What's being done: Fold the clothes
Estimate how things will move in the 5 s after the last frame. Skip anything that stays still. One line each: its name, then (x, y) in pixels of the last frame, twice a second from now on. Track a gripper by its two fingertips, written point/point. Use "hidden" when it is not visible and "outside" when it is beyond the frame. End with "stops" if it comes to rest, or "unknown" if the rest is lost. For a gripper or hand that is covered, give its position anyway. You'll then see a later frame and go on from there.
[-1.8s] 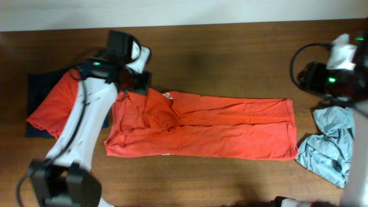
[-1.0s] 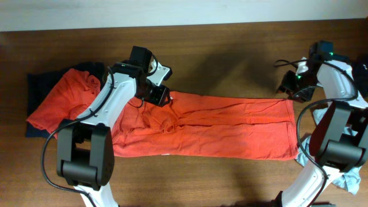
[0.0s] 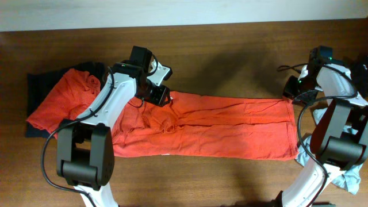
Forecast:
robot's left gripper: (158, 97)/(169, 100) (158, 97)/(169, 101) (158, 97)/(169, 101) (158, 97)/(169, 101) (158, 97)/(169, 101) (158, 97)/(169, 101) (158, 97)/(169, 101) (144, 82)/(159, 88) (109, 91)/(131, 91) (144, 123)/(161, 123) (148, 119)/(162, 119)
robot's right gripper: (282, 97)/(292, 102) (282, 101)/(288, 104) (285, 107)/(285, 107) (293, 110)/(293, 110) (294, 118)/(295, 118) (296, 123)/(299, 123) (293, 116)/(299, 118) (275, 77)/(283, 79) (287, 68)/(301, 69) (276, 75)/(290, 77) (276, 75)/(289, 78)

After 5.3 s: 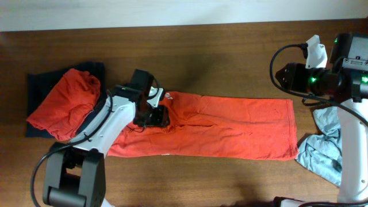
robot's left gripper: (155, 122)/(168, 122) (160, 110)/(173, 111) (158, 122)/(171, 123) (162, 127)/(174, 129) (158, 123)/(170, 127) (164, 122)/(164, 122) (170, 102)/(170, 102) (181, 100)/(182, 101) (157, 112)/(181, 123) (163, 128)/(168, 129) (162, 128)/(169, 129)

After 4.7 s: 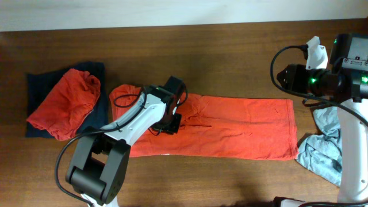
robot's left gripper: (162, 129)/(169, 130) (161, 127)/(168, 128) (162, 127)/(165, 128) (161, 128)/(165, 129) (160, 134)/(160, 134) (145, 124)/(145, 124) (127, 125)/(127, 125) (119, 120)/(134, 124) (139, 107)/(139, 107) (134, 98)/(134, 98) (124, 102)/(124, 102)
robot's right gripper: (277, 77)/(291, 80) (277, 77)/(291, 80) (277, 77)/(291, 80) (277, 77)/(291, 80) (277, 77)/(291, 80) (278, 77)/(291, 80) (278, 77)/(291, 80) (278, 77)/(292, 80) (277, 80)/(290, 83) (276, 81)/(288, 84) (271, 88)/(283, 92)

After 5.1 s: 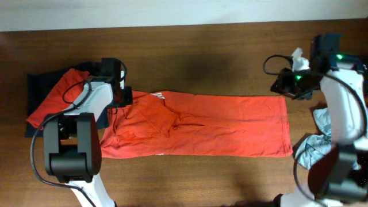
orange T-shirt with white print: (194, 124) (194, 124) (194, 122) (194, 120) (201, 119) (201, 119) (198, 118) (202, 113) (210, 114) (208, 107) (195, 102)
robot's left gripper: (122, 102)/(122, 102) (122, 102)/(122, 102) (122, 102)/(122, 102) (121, 103)/(121, 103) (112, 92)/(117, 91) (130, 91)/(133, 91) (144, 101)/(146, 101) (141, 97)/(146, 98) (146, 99)/(146, 99) (147, 84)/(147, 84) (124, 78)/(135, 78)
robot's right gripper: (270, 90)/(278, 93) (269, 106)/(272, 107) (272, 98)/(274, 99) (281, 90)/(282, 91) (286, 88)/(293, 91) (278, 101)/(284, 104) (259, 115)/(265, 117) (266, 106)/(272, 109) (267, 107)/(280, 114) (270, 103)/(284, 110) (269, 100)/(287, 108)

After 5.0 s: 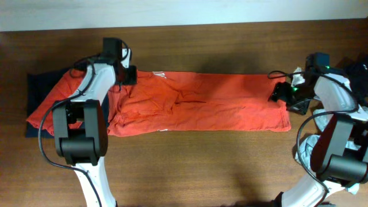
orange T-shirt with white print: (195, 102) (195, 102) (195, 102) (195, 102) (195, 102) (195, 102) (195, 102) (198, 103) (201, 103) (206, 104) (207, 103)
robot's left gripper: (124, 78)/(135, 78) (119, 59)/(138, 59) (110, 58)/(131, 57) stops
robot's right gripper: (269, 100)/(287, 108) (283, 97)/(299, 105) (276, 100)/(289, 108) (271, 101)/(279, 108) (266, 105)/(270, 108) (276, 100)/(286, 107) (280, 102)/(292, 109) (265, 102)/(275, 107) (271, 107)/(271, 107) (292, 101)/(292, 101) (278, 96)/(279, 96)

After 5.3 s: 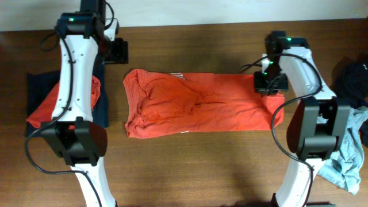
orange T-shirt with white print: (201, 103) (194, 103) (182, 103) (171, 104) (167, 104) stops
robot's left gripper: (105, 61)/(126, 60) (44, 55)/(70, 48) (31, 55)/(57, 47) stops
robot's right gripper: (263, 96)/(263, 96) (247, 93)/(248, 93) (193, 88)/(194, 88) (156, 87)/(156, 87) (136, 96)/(136, 96) (129, 95)/(146, 87) (160, 88)/(160, 88) (148, 90)/(149, 90) (134, 79)/(134, 78) (155, 80)/(159, 80) (145, 94)/(151, 92)

